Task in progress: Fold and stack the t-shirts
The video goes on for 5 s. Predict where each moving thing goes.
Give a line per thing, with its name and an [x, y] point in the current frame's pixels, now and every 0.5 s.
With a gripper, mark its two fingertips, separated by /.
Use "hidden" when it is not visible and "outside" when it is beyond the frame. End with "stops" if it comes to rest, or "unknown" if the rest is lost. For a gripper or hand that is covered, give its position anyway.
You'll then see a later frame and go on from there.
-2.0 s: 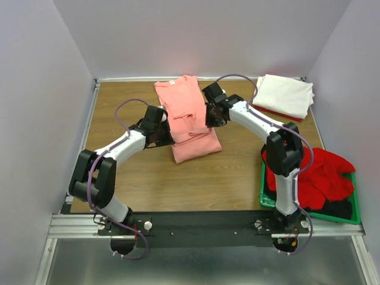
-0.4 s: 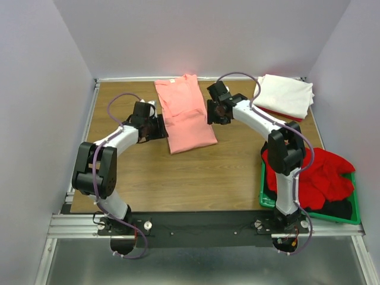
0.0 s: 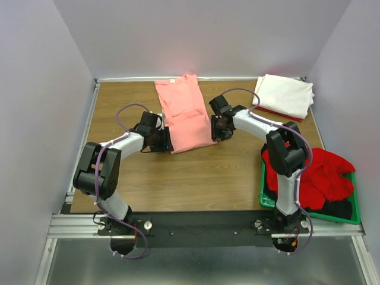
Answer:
pink t-shirt: [185, 115] [185, 115] [185, 115] [186, 116] [192, 124] [197, 131] [200, 137] [202, 139] [202, 137] [201, 136] [199, 134]
robot's left gripper: [165, 150]/[173, 149] [166, 151]/[173, 149] [171, 152]/[175, 152] [173, 154]/[173, 154] [169, 150]/[169, 150] [165, 159]/[165, 159] [172, 147]/[172, 147] [175, 134]/[175, 134] [175, 126]/[175, 126] [174, 126]/[174, 126] [158, 119]/[170, 114]
robot's right gripper: [214, 140]/[221, 140] [213, 143]/[217, 143] [213, 143]/[216, 143] [215, 145]/[215, 145] [222, 147]/[222, 147] [225, 160]/[225, 160] [230, 144]/[230, 144] [230, 124]/[230, 124] [226, 113]/[226, 113] [221, 111]/[221, 111] [212, 105]/[228, 106]

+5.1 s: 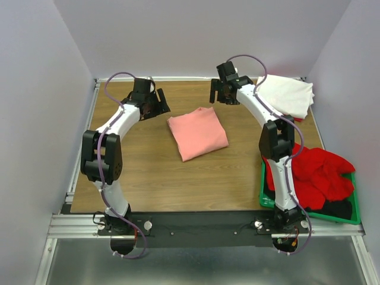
pink t-shirt: [198, 134] [198, 134] [198, 134] [198, 133] [198, 133] [199, 133] [212, 124] [233, 107] [253, 92] [263, 83] [275, 73]
robot's left gripper: [157, 115]/[169, 111] [162, 135]/[174, 132] [169, 138]/[178, 135] [174, 137]/[176, 136] [176, 137]/[176, 137] [175, 136]/[180, 135] [167, 137]/[177, 135] [164, 142]/[175, 140] [161, 149]/[172, 147] [161, 152]/[171, 149] [161, 153]/[171, 150]
robot's right gripper: [213, 103]/[229, 104] [216, 120]/[230, 121] [211, 124]/[222, 124] [209, 128]/[219, 129] [205, 128]/[213, 129] [205, 133]/[205, 133] [220, 126]/[220, 126] [250, 98]/[250, 98] [260, 84]/[260, 84] [270, 78]/[270, 78] [281, 70]/[281, 70]

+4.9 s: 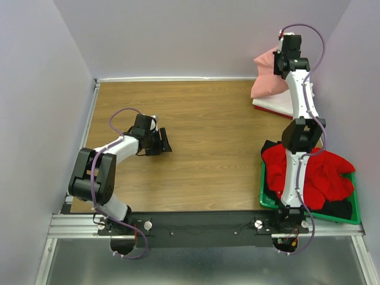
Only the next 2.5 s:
pink t-shirt: [273, 74] [280, 80] [286, 93] stops
robot's left gripper: [161, 153]/[171, 150] [161, 152]/[171, 150] [160, 147]/[171, 144] [156, 133]/[167, 131] [144, 122]/[156, 119] [141, 121]/[154, 118]
robot's right gripper: [279, 71]/[279, 71] [284, 75]/[284, 75] [287, 79]/[306, 79] [287, 87]/[307, 88] [259, 109]/[278, 112] [256, 118]/[275, 122]

